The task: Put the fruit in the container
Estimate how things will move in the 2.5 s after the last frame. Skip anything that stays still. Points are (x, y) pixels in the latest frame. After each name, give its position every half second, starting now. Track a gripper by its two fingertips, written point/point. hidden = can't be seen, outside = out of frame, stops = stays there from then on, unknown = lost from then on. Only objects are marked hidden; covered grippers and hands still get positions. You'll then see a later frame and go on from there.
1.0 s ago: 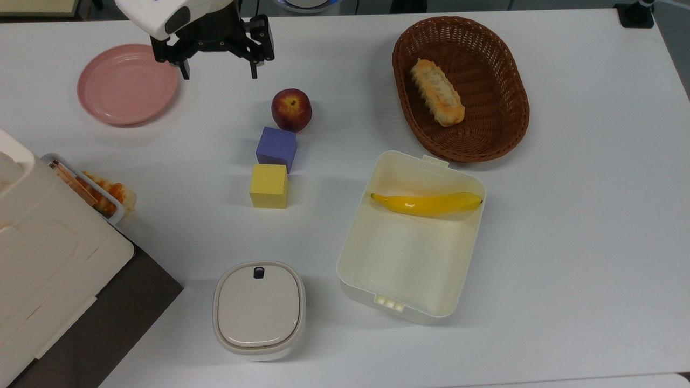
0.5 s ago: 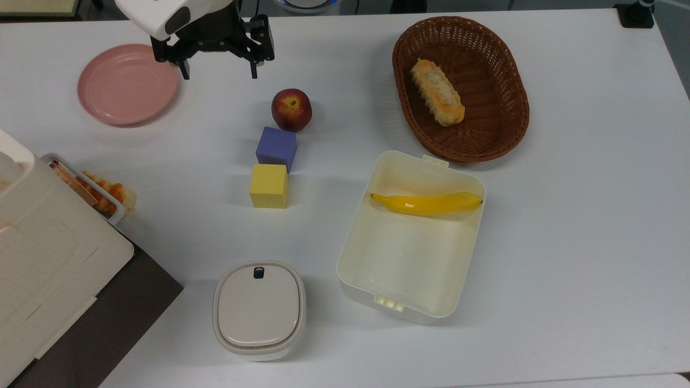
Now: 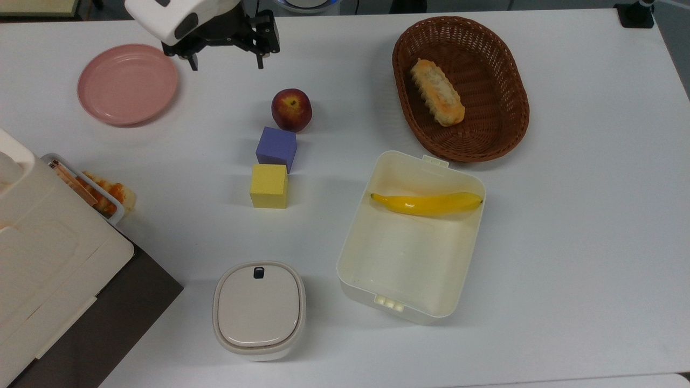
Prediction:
red apple: (291, 110) (291, 110) hidden hidden (320, 120) (379, 163)
gripper: (199, 65)/(258, 63) (249, 86)/(299, 79) (272, 104)/(316, 97) (283, 109)/(319, 103) (289, 108)/(331, 105) (353, 152)/(402, 155)

